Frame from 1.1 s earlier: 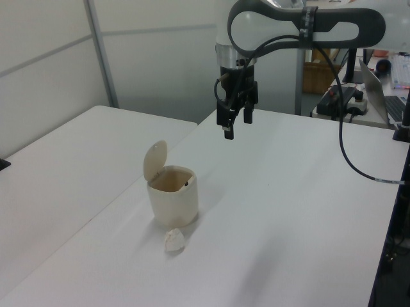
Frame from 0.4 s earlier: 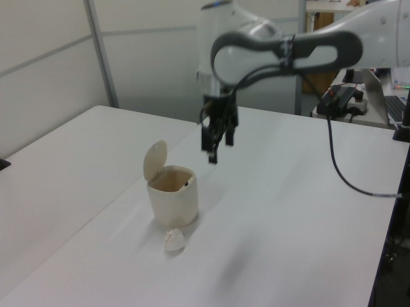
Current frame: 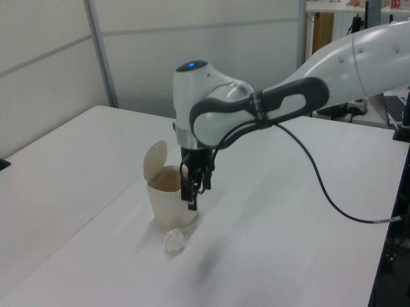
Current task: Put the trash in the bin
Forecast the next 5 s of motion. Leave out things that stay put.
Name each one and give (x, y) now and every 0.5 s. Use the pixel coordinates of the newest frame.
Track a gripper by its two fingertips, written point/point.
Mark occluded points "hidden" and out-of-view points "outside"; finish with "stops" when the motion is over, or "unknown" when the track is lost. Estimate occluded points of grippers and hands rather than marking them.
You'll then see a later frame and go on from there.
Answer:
crumpled white paper ball: (174, 240) (174, 240) (174, 240) (174, 240) (181, 214) (195, 177) (173, 167) hidden hidden hidden hidden
gripper: (207, 189)/(194, 208) (191, 218)/(172, 236) (184, 236)/(166, 250) (177, 238)/(166, 246) (183, 212)/(174, 221) (199, 173)/(190, 180) (179, 160)/(169, 168) (185, 156)/(165, 170) (215, 145)/(195, 161) (243, 123)/(223, 138) (241, 126)/(222, 141)

